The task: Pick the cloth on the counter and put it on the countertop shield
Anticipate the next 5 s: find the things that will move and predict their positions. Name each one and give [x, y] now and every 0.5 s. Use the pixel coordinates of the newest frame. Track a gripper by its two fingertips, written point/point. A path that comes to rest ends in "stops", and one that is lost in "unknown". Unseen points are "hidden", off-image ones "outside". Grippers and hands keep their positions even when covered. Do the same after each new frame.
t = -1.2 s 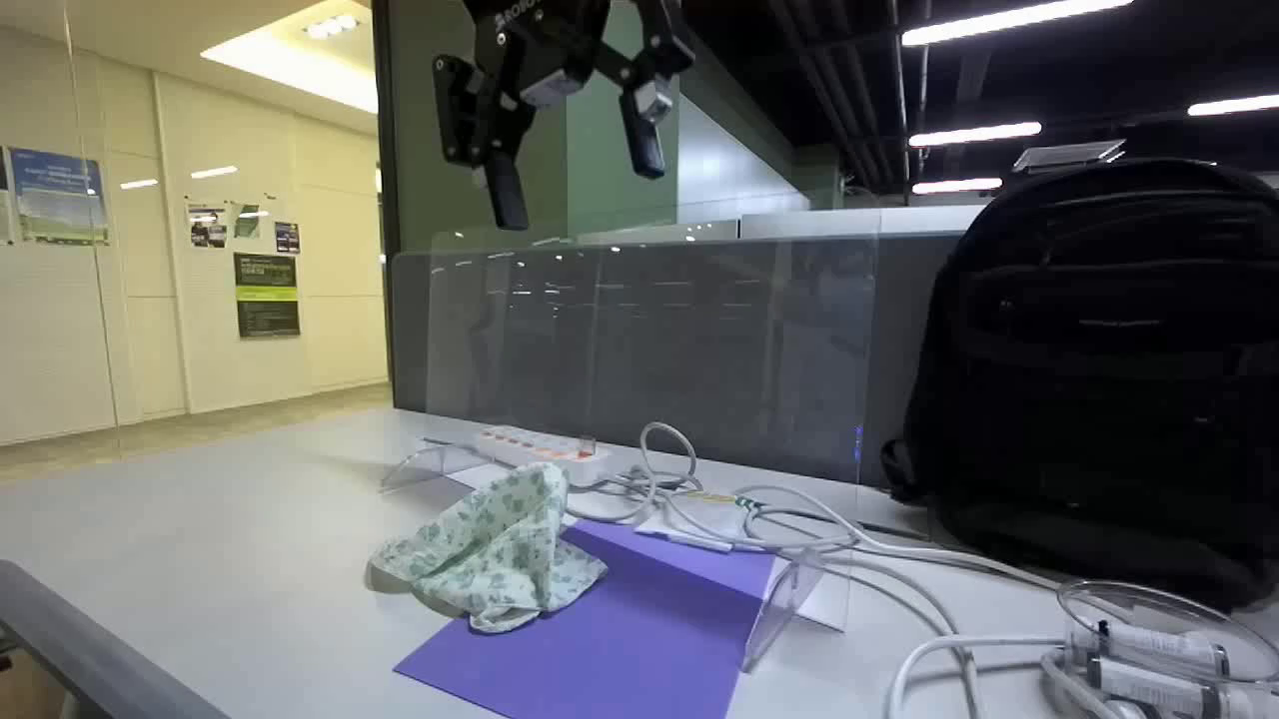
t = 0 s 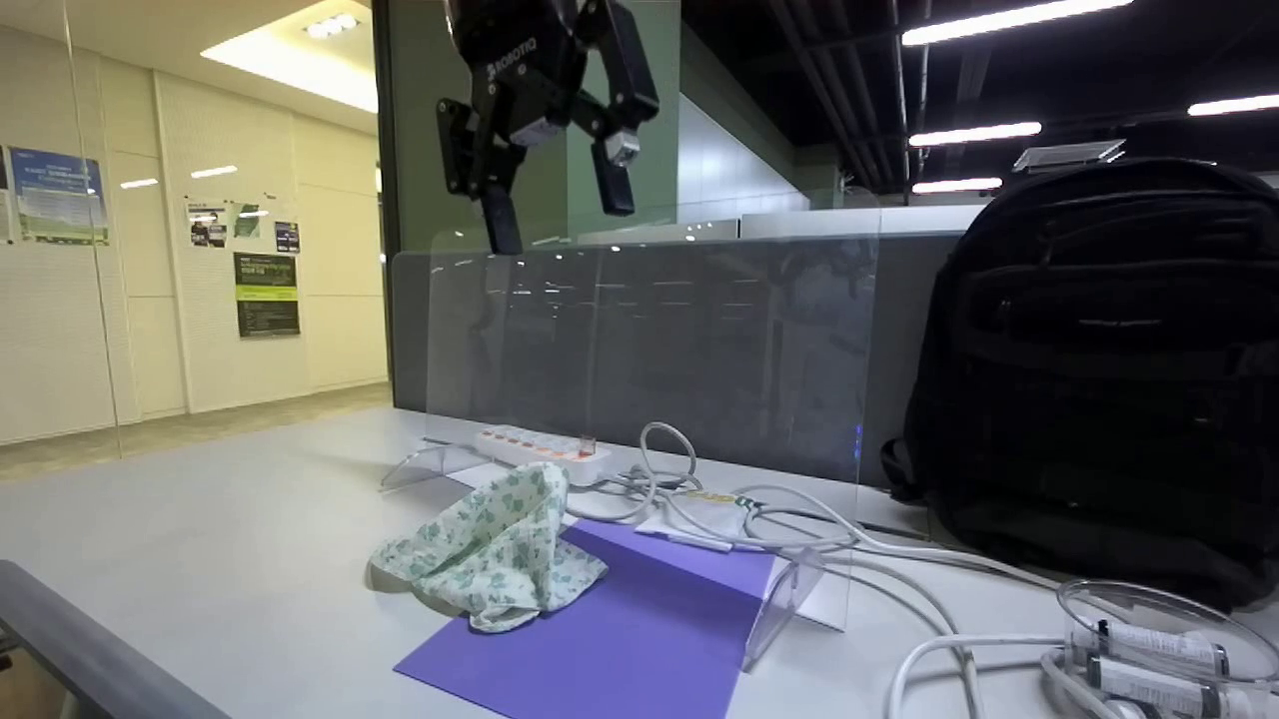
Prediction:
green floral cloth: [494, 549] [494, 549] [494, 549] [494, 549] [494, 549] [494, 549] [494, 549] [494, 549] [494, 543] [488, 488] [480, 402]
gripper: [617, 215]/[512, 253] [593, 302]/[518, 318] [552, 377]/[489, 380] [554, 381]/[491, 382] [545, 415]/[484, 410] [515, 464]/[457, 455] [509, 491]/[454, 478] [497, 510]/[464, 500] [480, 500]/[476, 498] [475, 441]/[474, 440] [471, 323]/[470, 323]

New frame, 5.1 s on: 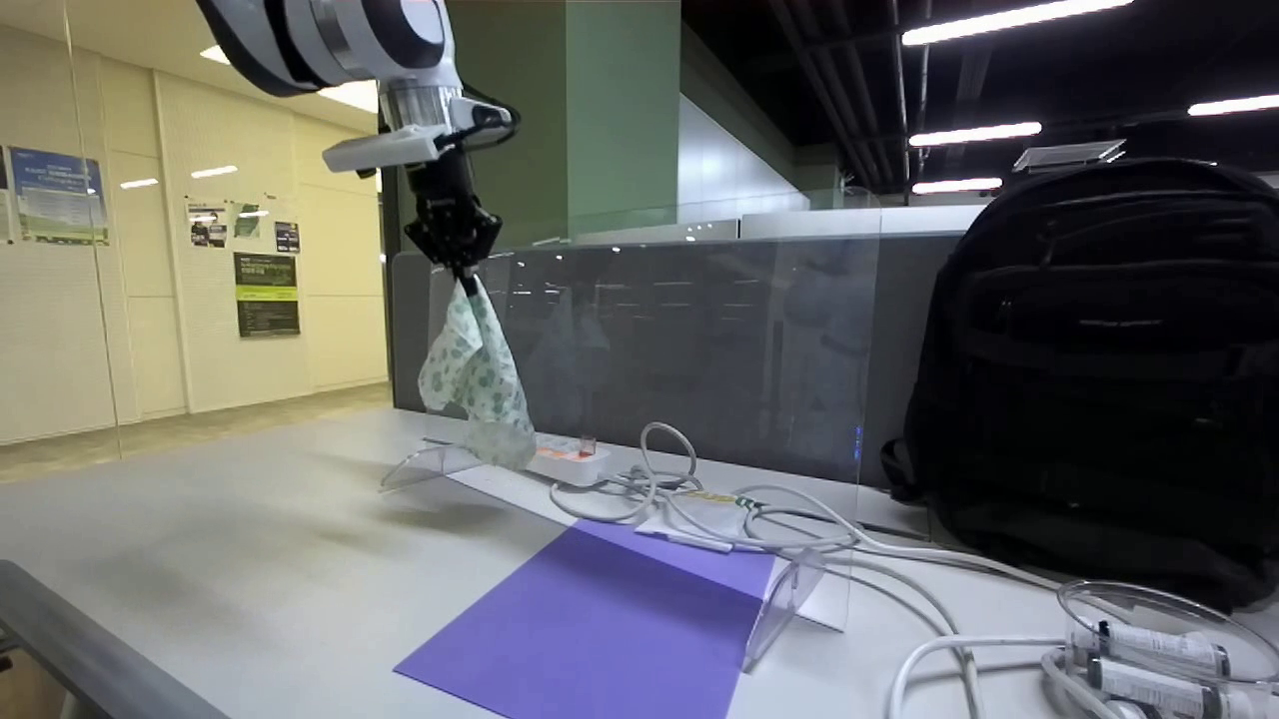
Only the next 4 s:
green floral cloth: [478, 379] [468, 365] [498, 316] [511, 241] [529, 238] [547, 241] [566, 244] [576, 266] [586, 286]
gripper: [468, 296]/[468, 296] [460, 272]/[460, 272] [492, 233]/[492, 233] [521, 156]/[520, 156] [563, 140]/[563, 140] [622, 141]/[622, 141] [631, 188]/[631, 188] [645, 189]/[642, 190] [648, 177]/[635, 179]

